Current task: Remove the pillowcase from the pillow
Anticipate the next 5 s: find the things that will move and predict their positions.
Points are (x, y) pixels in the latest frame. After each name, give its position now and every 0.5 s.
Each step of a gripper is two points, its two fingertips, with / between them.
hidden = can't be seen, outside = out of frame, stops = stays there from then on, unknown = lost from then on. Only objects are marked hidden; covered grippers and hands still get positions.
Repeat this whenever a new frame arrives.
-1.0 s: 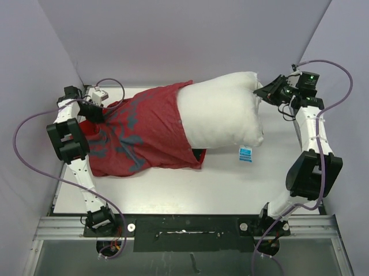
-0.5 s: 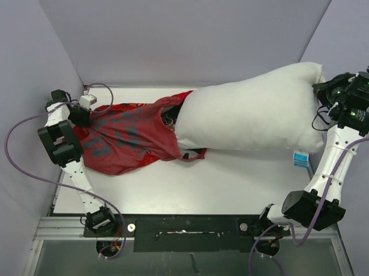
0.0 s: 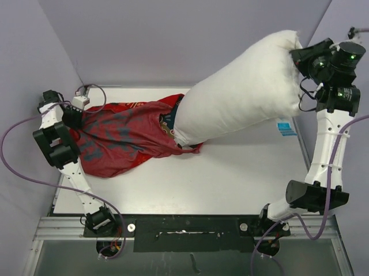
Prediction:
white pillow: (242, 93) (239, 70) (233, 75) (249, 88) (295, 95) (272, 121) (235, 136) (219, 128) (221, 126) (224, 125) (231, 121)
red patterned pillowcase: (131, 133) (149, 133) (150, 133) (140, 130) (141, 129) (140, 129) (140, 130) (144, 130) (144, 130) (146, 130) (149, 130)
robot's left gripper: (82, 127)/(82, 127) (119, 120)/(119, 120) (114, 121)/(114, 121) (86, 106)/(87, 106) (93, 101)/(94, 102) (104, 106)/(104, 106) (135, 76)/(138, 78) (107, 110)/(119, 111) (99, 121)/(116, 126) (114, 141)/(130, 144) (120, 145)/(137, 149)
robot's right gripper: (292, 52)/(294, 54) (257, 1)/(257, 3) (251, 20)/(252, 21) (295, 50)/(297, 51) (336, 43)/(339, 44) (235, 80)/(237, 80) (181, 91)/(183, 91) (175, 84)/(195, 81) (233, 114)/(256, 116) (244, 132)/(266, 136) (252, 126)/(273, 131)

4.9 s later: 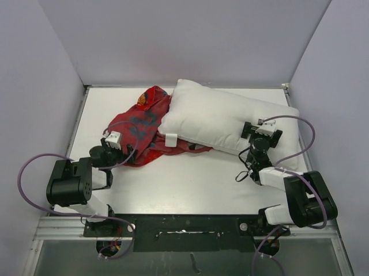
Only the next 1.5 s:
robot's right gripper: (251, 126)/(272, 131) (250, 120)/(271, 122) stops

